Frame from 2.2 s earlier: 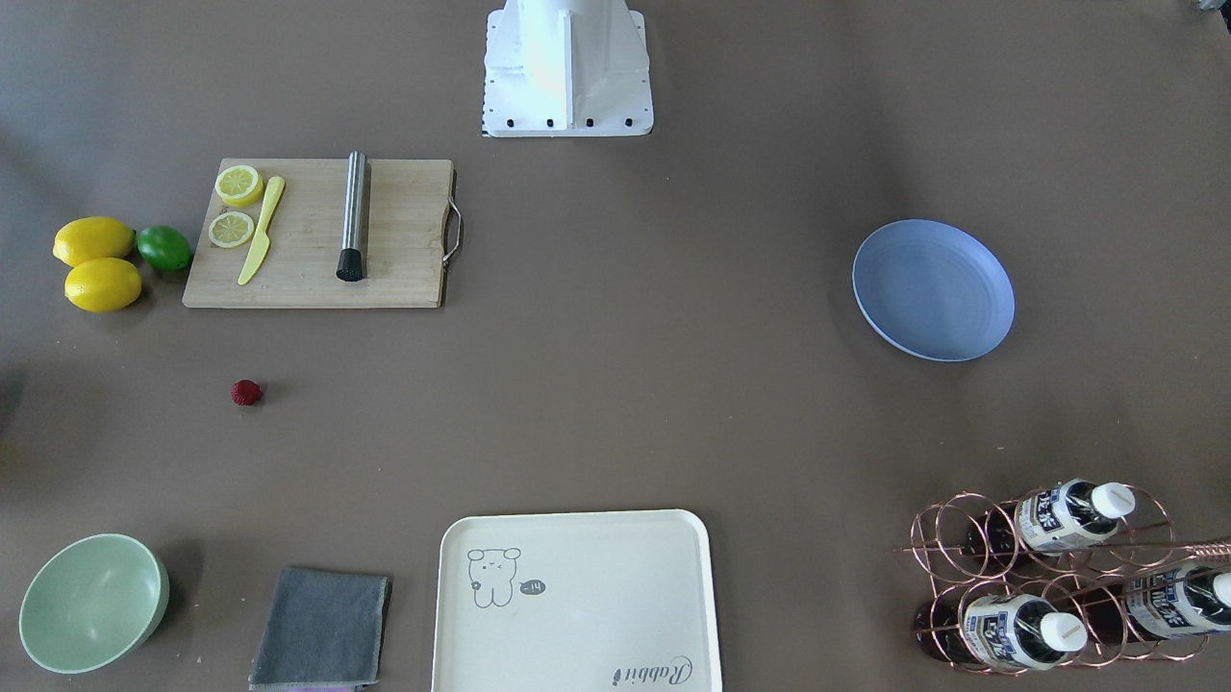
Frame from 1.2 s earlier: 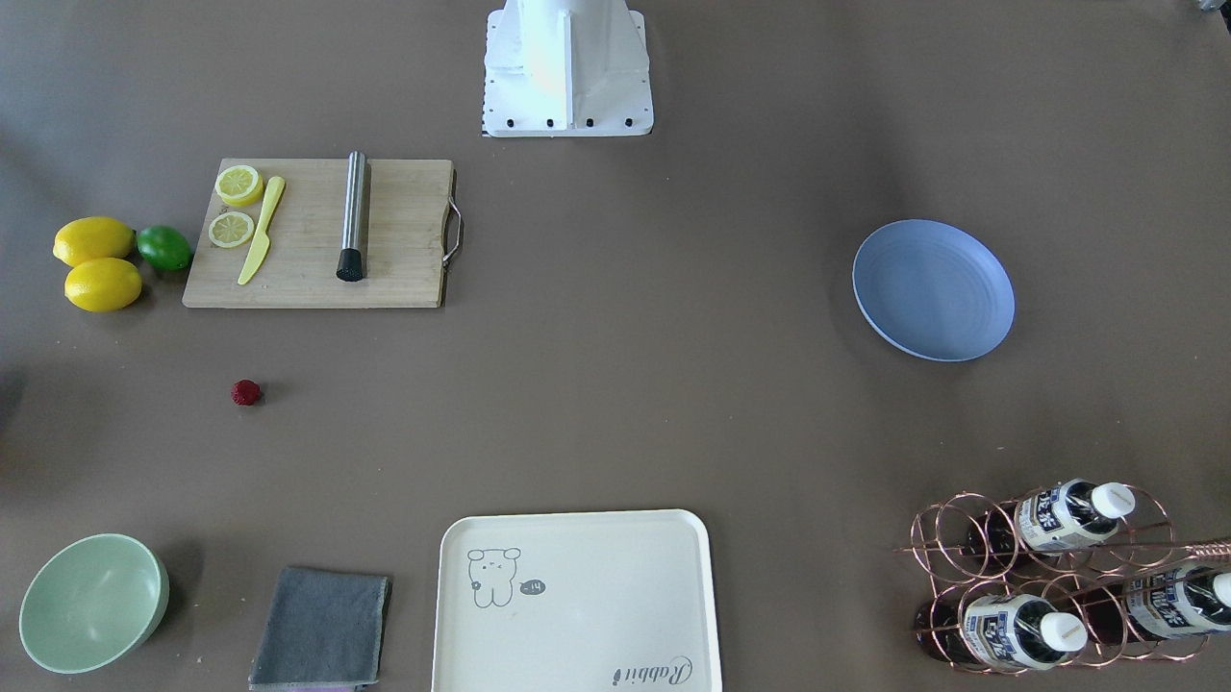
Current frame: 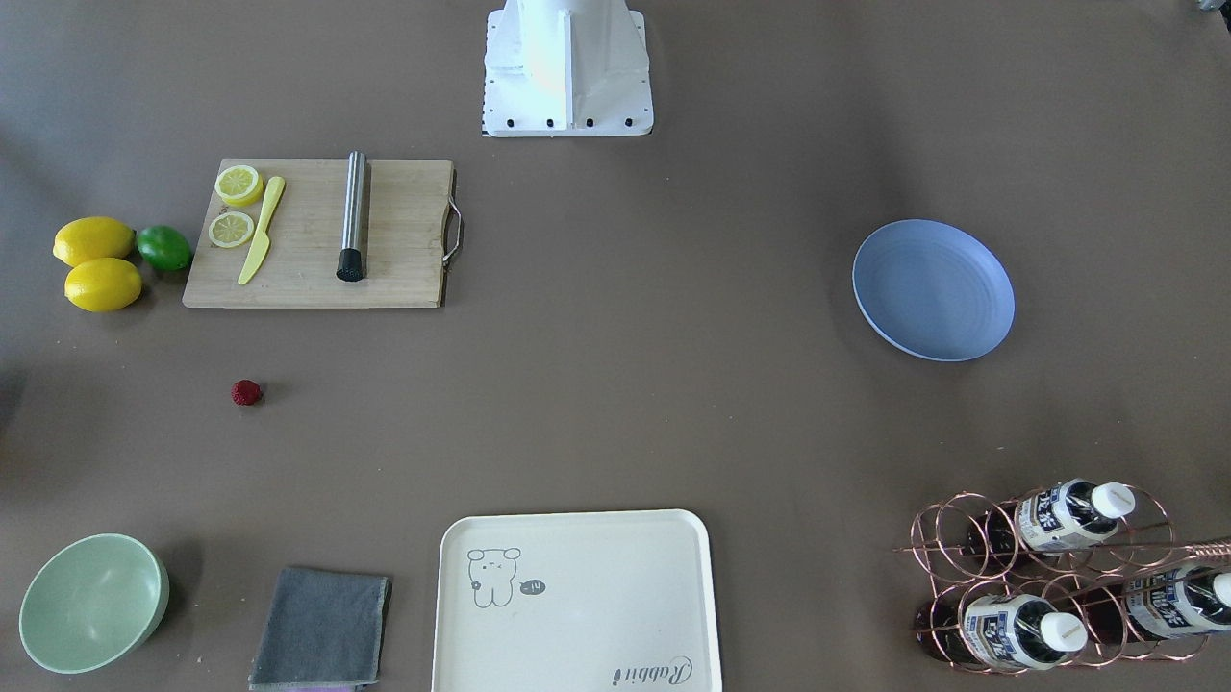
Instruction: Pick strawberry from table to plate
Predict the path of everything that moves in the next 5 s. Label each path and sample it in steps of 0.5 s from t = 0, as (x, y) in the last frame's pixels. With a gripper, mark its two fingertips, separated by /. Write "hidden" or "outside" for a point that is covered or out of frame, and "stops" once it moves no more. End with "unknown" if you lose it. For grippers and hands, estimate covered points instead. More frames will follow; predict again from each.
blue plate: (933, 290) (933, 290) (933, 290) (933, 290) (933, 290) (933, 290) (933, 290) (931, 288) (924, 283) (907, 285) (834, 323)
robot's left gripper: outside outside outside outside (1192, 329)/(1118, 302) (1076, 334)/(1016, 311) (1048, 323)/(992, 300) (1031, 317)/(981, 294) (999, 307)/(985, 300) (989, 305)/(986, 303) (919, 344)/(916, 343)

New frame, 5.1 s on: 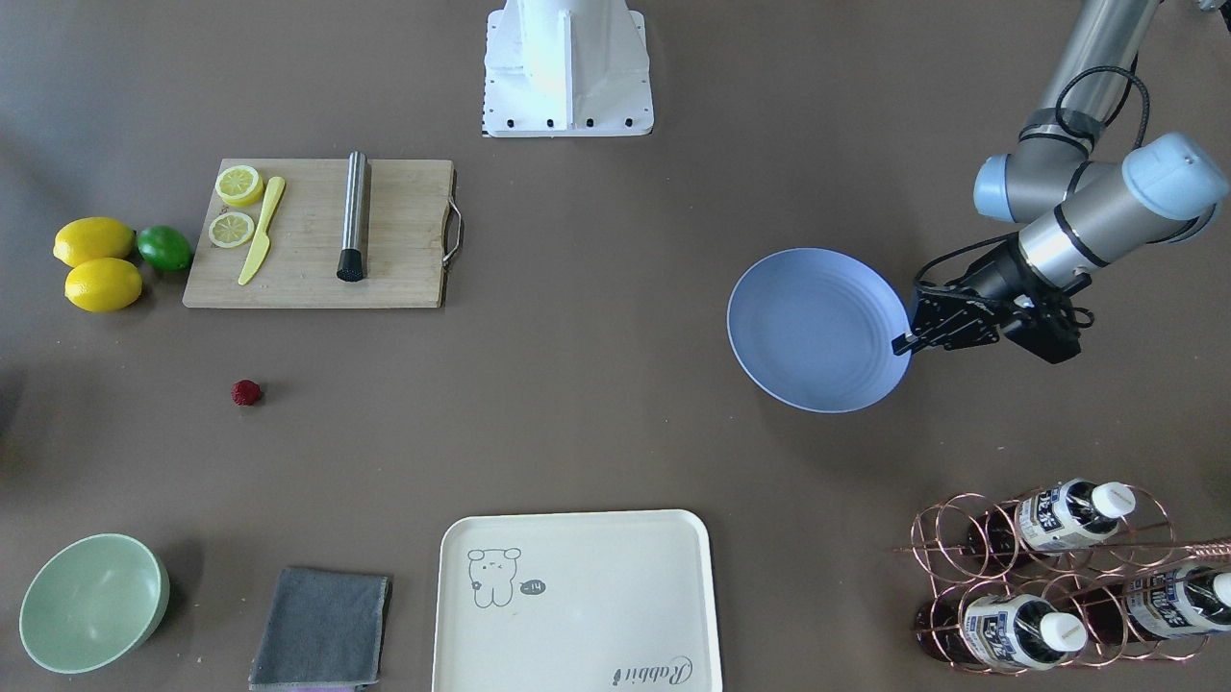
blue plate: (819, 331) (697, 336) (582, 341) (577, 346) stops
robot's left gripper: (890, 352)/(887, 350) (743, 367)/(740, 366) (661, 358)/(658, 357) (667, 365)/(646, 358) (796, 380)/(736, 358) (1012, 367)/(948, 341) outside/(1162, 288) outside outside stops
robot's right gripper: outside outside outside outside outside (23, 343)/outside (166, 378)/(94, 385) (248, 389)/(177, 393) (271, 386)/(202, 389) (281, 388)/(216, 391) (277, 396)/(238, 398)

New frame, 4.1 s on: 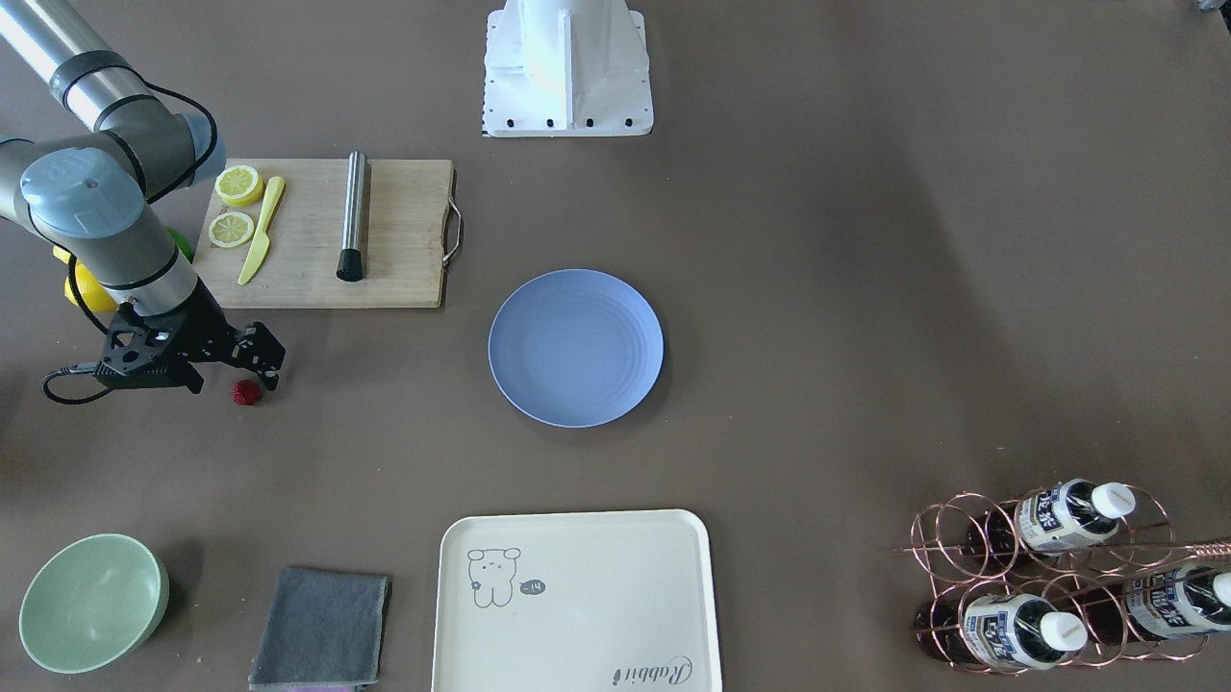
red strawberry: (246, 392) (248, 393) (249, 394) (304, 387) (407, 373) (499, 352) (566, 333) stops
robot's right gripper: (275, 386)/(206, 389) (284, 390)/(222, 393) (271, 398)/(244, 399) (306, 400)/(281, 401) (453, 381)/(429, 378) (558, 340)/(534, 338) (582, 339)/(559, 337) (586, 338)/(563, 336) (588, 337)/(564, 335) (600, 337)/(547, 333) (571, 358)/(499, 353)

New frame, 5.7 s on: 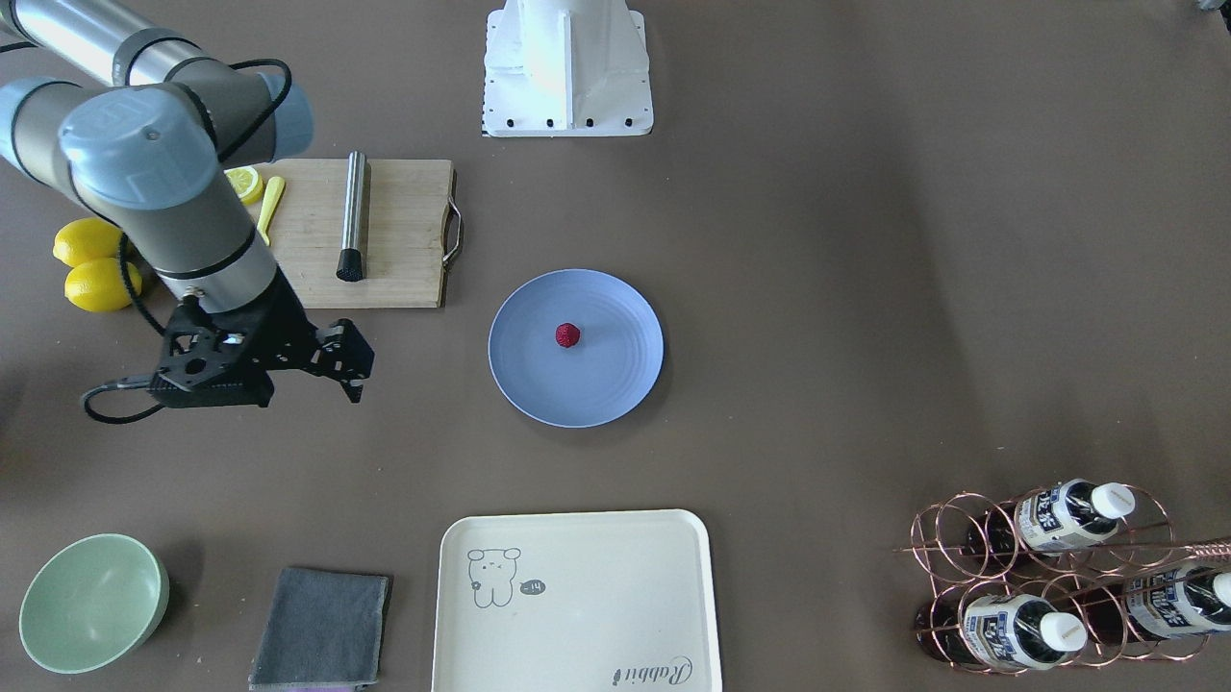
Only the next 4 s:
robot's right gripper: (359, 396)/(275, 401) (117, 391)/(22, 403) outside outside outside outside outside outside outside

